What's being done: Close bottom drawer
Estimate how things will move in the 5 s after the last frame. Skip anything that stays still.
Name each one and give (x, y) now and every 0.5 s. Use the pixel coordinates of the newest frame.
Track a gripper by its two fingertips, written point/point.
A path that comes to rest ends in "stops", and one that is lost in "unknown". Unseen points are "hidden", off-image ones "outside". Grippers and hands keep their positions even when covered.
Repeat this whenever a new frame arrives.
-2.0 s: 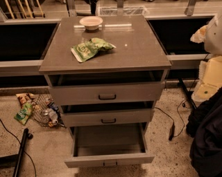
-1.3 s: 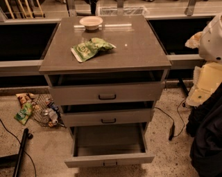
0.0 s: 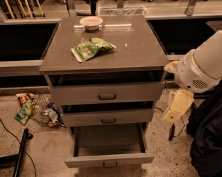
white gripper with yellow fingers: (165, 69)/(166, 121) (154, 85)/(157, 136) (144, 100)/(148, 150) (137, 114)/(141, 160) (135, 119)/(138, 163) (132, 125)/(137, 167) (129, 134)/(137, 173) (127, 139)/(137, 175) (126, 143)/(137, 176) (124, 147)/(134, 176) (122, 151)/(132, 176)

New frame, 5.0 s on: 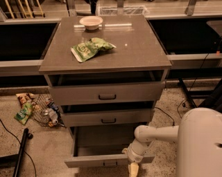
grey drawer with black handle: (109, 146) (109, 146) (109, 146) (109, 145) (109, 143) (109, 140) (109, 139) (109, 139) (109, 136) (108, 133) (108, 129)
white gripper with yellow fingers: (122, 151)/(132, 176) (124, 161)/(131, 176) (127, 170)/(129, 176) (130, 166)/(132, 176) (132, 158)/(135, 176) (133, 153)/(136, 176) (132, 151)/(135, 172) (131, 152)/(132, 163) (130, 147)/(132, 159) (131, 140)/(133, 157) (131, 132)/(134, 155)

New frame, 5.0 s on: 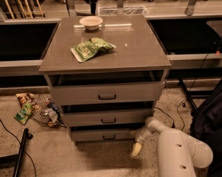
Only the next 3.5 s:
white gripper with yellow fingers: (131, 132)/(134, 155) (134, 133)/(140, 158) (138, 133)/(146, 160) (141, 133)/(151, 162) (141, 132)/(153, 161) (145, 128)/(157, 159) (155, 120)/(168, 155) (155, 120)/(168, 155)

